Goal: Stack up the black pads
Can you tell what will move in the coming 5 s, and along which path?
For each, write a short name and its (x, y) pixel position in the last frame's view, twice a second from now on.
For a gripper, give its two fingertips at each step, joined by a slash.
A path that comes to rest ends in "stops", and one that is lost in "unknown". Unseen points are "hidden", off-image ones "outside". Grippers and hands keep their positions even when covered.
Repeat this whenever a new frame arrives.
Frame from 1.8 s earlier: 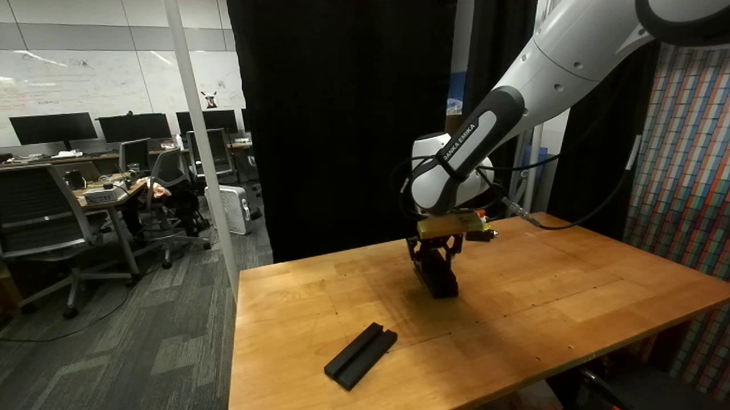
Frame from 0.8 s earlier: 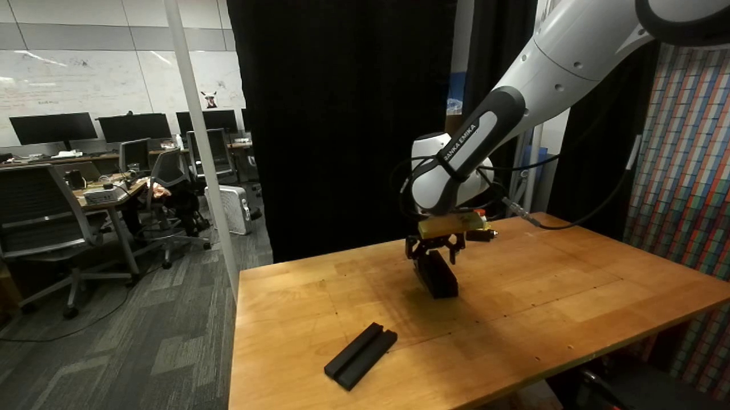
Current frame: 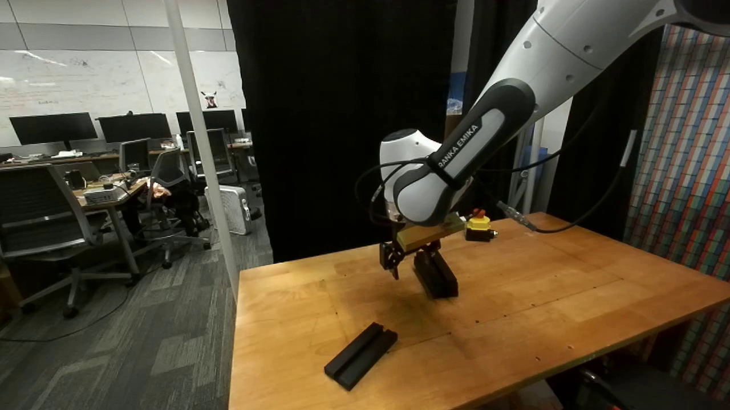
black grooved rectangular pad: (360, 354) (360, 354) (360, 354) (360, 354) (360, 354) (360, 354) (360, 354) (360, 354) (360, 354) (360, 353) (374, 335)
gripper: (428, 263)/(398, 276) (403, 276)/(369, 287) (382, 300)/(344, 301) (373, 324)/(338, 314) (370, 340)/(339, 321) (373, 359)/(341, 337) (376, 361)/(343, 341) (381, 361)/(347, 341) (381, 364)/(347, 344) (375, 360)/(350, 345) (387, 343)/(360, 333)

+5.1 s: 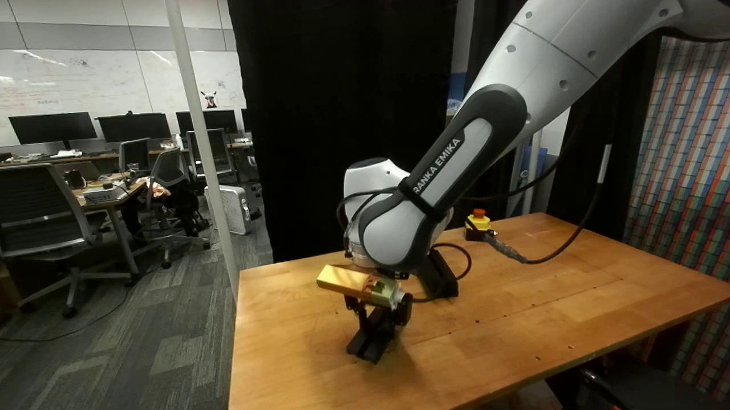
black grooved rectangular pad: (376, 331) (418, 268) (438, 251) (440, 252) (439, 254) (440, 256) (440, 257) (439, 258) stops
gripper: (392, 336)/(364, 327) (433, 270)/(405, 269) (453, 247)/(427, 250) (449, 248)/(424, 252) (446, 253)/(423, 258) (447, 255)/(425, 260) (448, 255)/(427, 260) stops

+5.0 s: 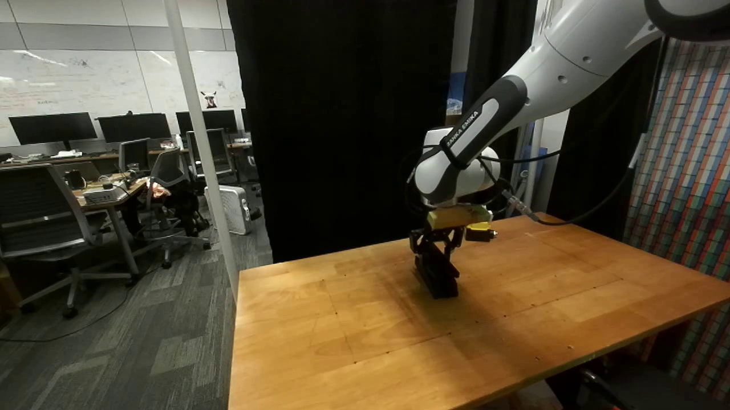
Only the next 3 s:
gripper: (446, 260)/(424, 264) (449, 260)/(422, 264) (452, 257)/(422, 261) (480, 246)/(445, 251) (527, 251)/(487, 256) (584, 220)/(542, 228) (644, 197)/(599, 205)

